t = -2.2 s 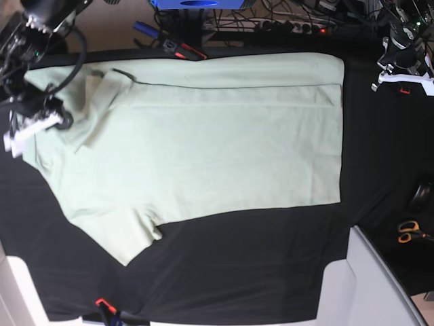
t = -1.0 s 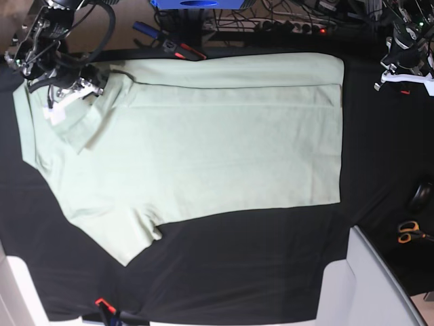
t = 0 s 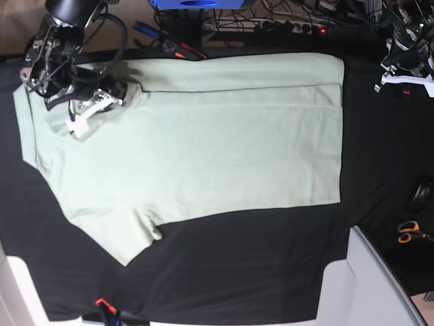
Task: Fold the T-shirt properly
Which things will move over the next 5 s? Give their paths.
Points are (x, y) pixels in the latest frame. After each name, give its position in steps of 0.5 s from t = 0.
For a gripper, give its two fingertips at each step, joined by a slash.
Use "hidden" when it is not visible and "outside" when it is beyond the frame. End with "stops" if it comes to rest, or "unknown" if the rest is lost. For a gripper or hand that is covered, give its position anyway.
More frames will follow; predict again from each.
robot's left gripper: (392, 87)/(392, 87) (392, 87)/(392, 87) (391, 87)/(391, 87) (391, 86)/(391, 86) (392, 87)/(392, 87) (408, 116)/(402, 123) (384, 154)/(376, 158) (377, 153)/(369, 156) (385, 150)/(371, 156) (380, 159)/(350, 175) (368, 166)/(342, 186)
robot's right gripper: (130, 96)/(130, 96) (133, 120)/(133, 120) (140, 142)/(140, 142) (139, 171)/(139, 171) (54, 137)/(54, 136) (46, 183)/(46, 183) (54, 193)/(37, 184) (72, 196)/(51, 188) (68, 192)/(65, 191) stops

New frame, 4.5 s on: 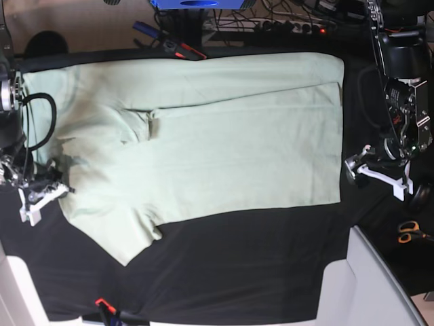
pale green T-shirt: (178, 141) (178, 141) (178, 141) (178, 141) (178, 141) (177, 141) (175, 141) (174, 139) (171, 134) (171, 129) (172, 121)
robot's left gripper: (380, 159)/(350, 175) (368, 166)/(342, 186) (348, 170)/(317, 185) (336, 173)/(305, 188) (323, 176)/(310, 183) (312, 176)/(311, 176) (307, 169)/(306, 170) (314, 170)/(312, 171) (317, 158)/(315, 158) (323, 154)/(322, 154) (335, 139)/(334, 139)
robot's right gripper: (67, 191)/(67, 191) (67, 190)/(67, 190) (67, 190)/(66, 190) (67, 188)/(66, 188) (67, 188)/(66, 188) (67, 192)/(67, 192) (61, 193)/(60, 193) (63, 187)/(62, 187) (58, 177)/(58, 177) (51, 168)/(50, 167) (55, 154)/(55, 154)

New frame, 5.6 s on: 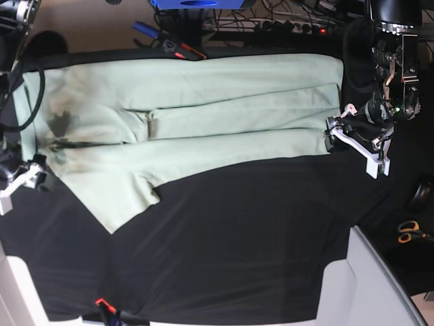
robot's left gripper: (350, 140)/(327, 143) (387, 131)/(367, 140) (385, 130)/(365, 139) (385, 130)/(365, 139) (386, 130)/(366, 139) (386, 130)/(366, 139) (386, 130)/(366, 139) (378, 158)/(349, 175) (367, 138)/(341, 158) (356, 136)/(331, 156) (343, 143)/(319, 158)
robot's right gripper: (52, 184)/(37, 181) (69, 177)/(55, 174) (75, 173)/(61, 169) (67, 179)/(65, 179) (69, 177)/(63, 175) (67, 172)/(55, 169) (67, 171)/(66, 171) stops

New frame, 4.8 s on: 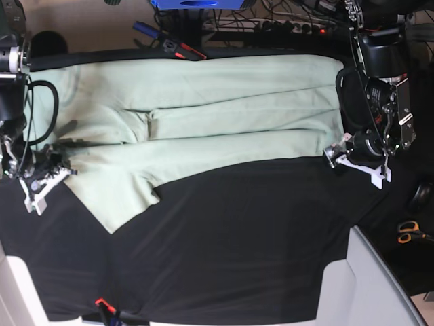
pale green T-shirt: (172, 121) (172, 121) (174, 123) (178, 129) (181, 136) (182, 138) (182, 137) (178, 130) (178, 132) (178, 129) (173, 116)
robot's left gripper: (350, 140)/(322, 157) (326, 147)/(322, 149) (328, 158)/(327, 158) (333, 178)/(332, 179) (337, 194)/(336, 195) (346, 197)/(345, 197) (351, 190)/(349, 191) (355, 170)/(353, 171) (352, 173)/(350, 173) (352, 169)/(350, 170) (346, 139)/(345, 140)
robot's right gripper: (68, 171)/(67, 171) (67, 171)/(66, 171) (63, 176)/(62, 176) (58, 197)/(57, 197) (55, 212)/(54, 212) (51, 221)/(50, 220) (54, 214)/(53, 213) (56, 202)/(55, 202) (46, 208)/(45, 208) (47, 197)/(46, 197) (50, 171)/(49, 171)

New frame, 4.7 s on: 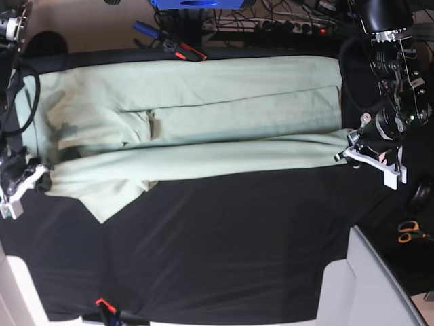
pale green T-shirt: (176, 123) (171, 112) (166, 108) (165, 106) (166, 106) (166, 106) (166, 106) (166, 106) (166, 106) (168, 104) (170, 102)
robot's left gripper: (348, 157)/(347, 158) (345, 129)/(344, 130) (342, 116)/(341, 116) (337, 111)/(336, 111) (346, 102)/(333, 104) (404, 114)/(377, 123) (414, 78)/(414, 78) (410, 79)/(409, 79) (405, 80)/(405, 80) (403, 85)/(403, 85) (404, 89)/(403, 90)
robot's right gripper: (49, 186)/(47, 186) (47, 167)/(46, 167) (52, 146)/(51, 146) (52, 136)/(51, 136) (46, 131)/(31, 129) (64, 175)/(46, 177) (102, 185)/(81, 187) (107, 189)/(90, 190) (100, 183)/(99, 183) (94, 172)/(94, 172) (101, 129)/(100, 129)

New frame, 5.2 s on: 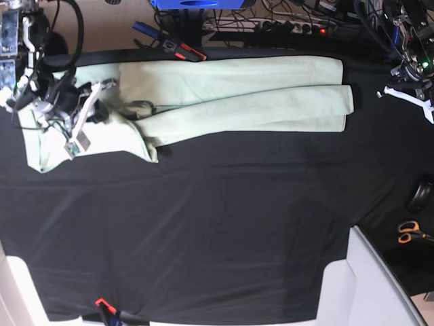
robot's left gripper: (402, 88)/(402, 88) (406, 89)/(405, 90) (406, 90)/(405, 90) (400, 86)/(400, 86) (401, 87)/(400, 87) (402, 86)/(392, 91) (383, 94)/(367, 93) (394, 51)/(378, 50) (392, 78)/(362, 81) (368, 90)/(339, 94) (354, 93)/(325, 97)
robot's right gripper: (105, 114)/(104, 114) (92, 85)/(92, 86) (92, 67)/(91, 67) (93, 77)/(92, 78) (92, 93)/(91, 93) (90, 119)/(67, 129) (85, 88)/(62, 96) (94, 71)/(70, 79) (94, 75)/(70, 82) (94, 73)/(71, 80) (95, 67)/(72, 74)

